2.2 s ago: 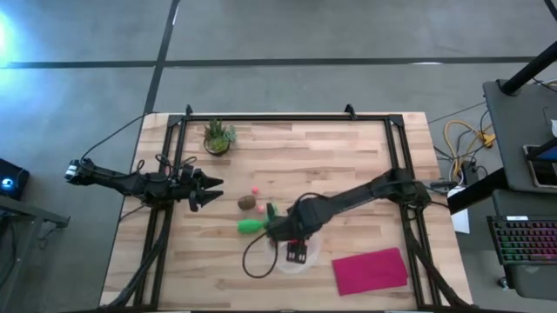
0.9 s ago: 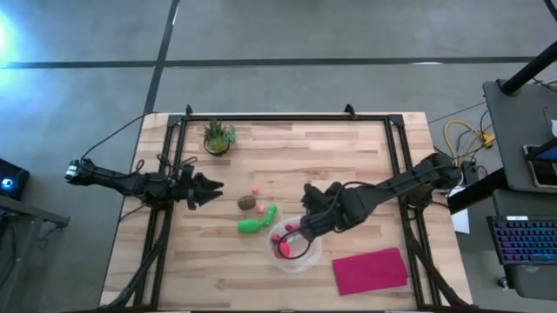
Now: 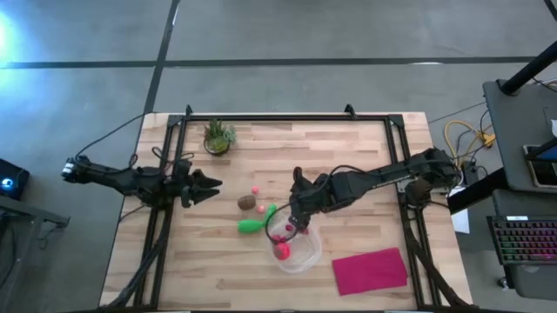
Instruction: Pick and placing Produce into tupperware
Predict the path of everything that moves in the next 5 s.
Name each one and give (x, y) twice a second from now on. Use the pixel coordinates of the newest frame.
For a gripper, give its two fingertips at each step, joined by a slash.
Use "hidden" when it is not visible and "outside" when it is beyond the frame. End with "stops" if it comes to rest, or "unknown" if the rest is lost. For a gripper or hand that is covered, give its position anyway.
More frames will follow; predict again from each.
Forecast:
robot's left gripper: (222, 184)/(221, 192) (228, 186)/(233, 202) (236, 191)/(241, 207) (240, 192)/(243, 209) (246, 192)/(250, 208) (250, 188)/(256, 204) (252, 183)/(259, 198) stops
robot's right gripper: (295, 212)/(307, 197) (293, 190)/(306, 178) (298, 177)/(311, 167) (327, 167)/(335, 153) (325, 200)/(322, 183) (351, 182)/(347, 168) (343, 184)/(340, 171) (344, 188)/(341, 175) (351, 189)/(347, 176) (348, 192)/(345, 178) (346, 191)/(346, 177)

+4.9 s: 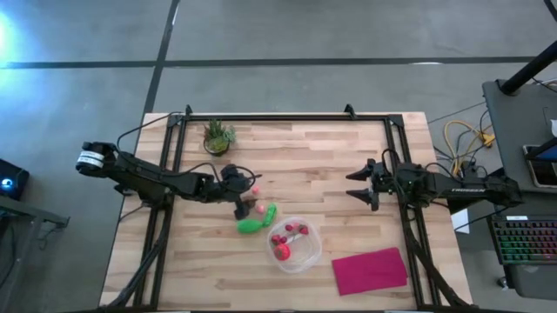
brown kiwi: (247, 203) (247, 203) (247, 203) (247, 203) (247, 203) hidden hidden hidden hidden (266, 215) (283, 234)
robot's left gripper: (252, 182)/(258, 198) (244, 187)/(248, 204) (249, 183)/(254, 201) (239, 188)/(245, 204) (240, 196)/(245, 212) (247, 200)/(251, 216) (252, 195)/(255, 212) (252, 199)/(255, 215) (251, 200)/(254, 213) (272, 201)/(272, 214) (289, 231)/(285, 246)

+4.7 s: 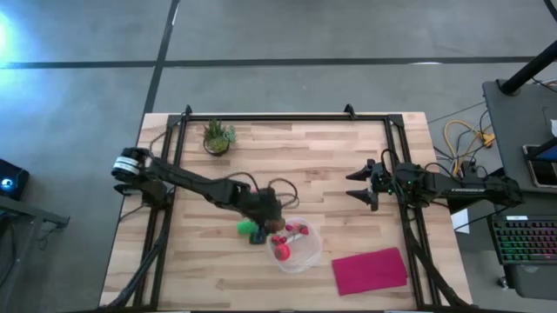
brown kiwi: (275, 224) (288, 241) (297, 238) stops
small pink fruit: hidden (256, 192) hidden hidden hidden hidden hidden hidden hidden (286, 234) (285, 234)
robot's left gripper: (279, 218)/(277, 231) (292, 231)/(288, 247) (271, 202)/(266, 221) (259, 184)/(256, 196) (259, 183)/(256, 194) (258, 187)/(255, 196) (260, 188)/(258, 193) (264, 189)/(263, 193) (284, 224)/(283, 229) (288, 229)/(286, 239) (273, 202)/(278, 214)

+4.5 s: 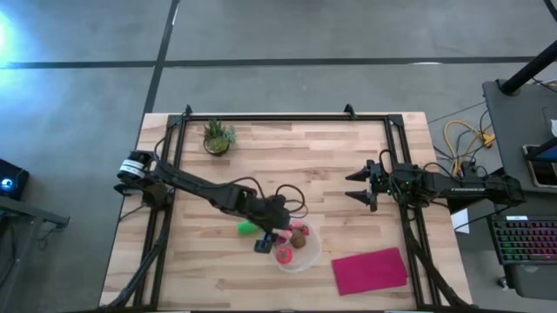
thin green cucumber: hidden hidden hidden hidden hidden (292, 237) (298, 246) (303, 252) stops
robot's left gripper: (288, 229)/(286, 239) (273, 202)/(278, 214) (268, 209)/(275, 218) (270, 211)/(277, 221) (273, 213)/(276, 218) (281, 212)/(284, 217) (287, 240)/(289, 246) (251, 202)/(251, 212) stops

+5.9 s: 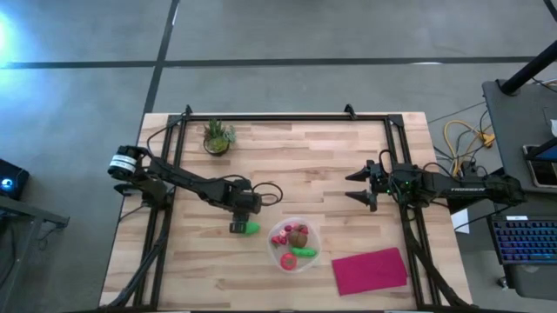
robot's left gripper: (252, 207)/(251, 214) (259, 208)/(259, 213) (280, 238)/(278, 244) (278, 235)/(275, 249) (247, 220)/(247, 235) (249, 219)/(249, 234) (251, 218)/(252, 233) (249, 219)/(252, 233) (249, 220)/(251, 235) (251, 220)/(254, 234) (247, 219)/(249, 233)

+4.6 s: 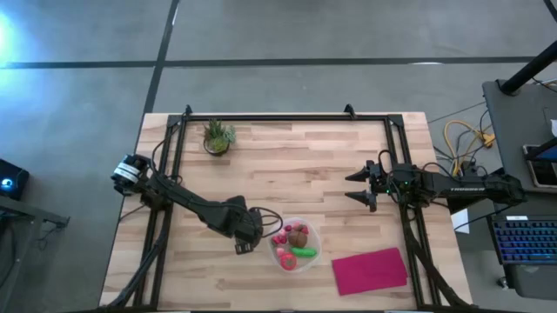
robot's left gripper: (250, 220)/(253, 234) (245, 220)/(248, 234) (247, 222)/(250, 235) (258, 226)/(259, 238) (282, 235)/(277, 248) (294, 245)/(288, 257) (299, 238)/(292, 255) (276, 217)/(271, 236) (250, 201)/(248, 221) (247, 207)/(240, 223) (226, 180)/(222, 196)

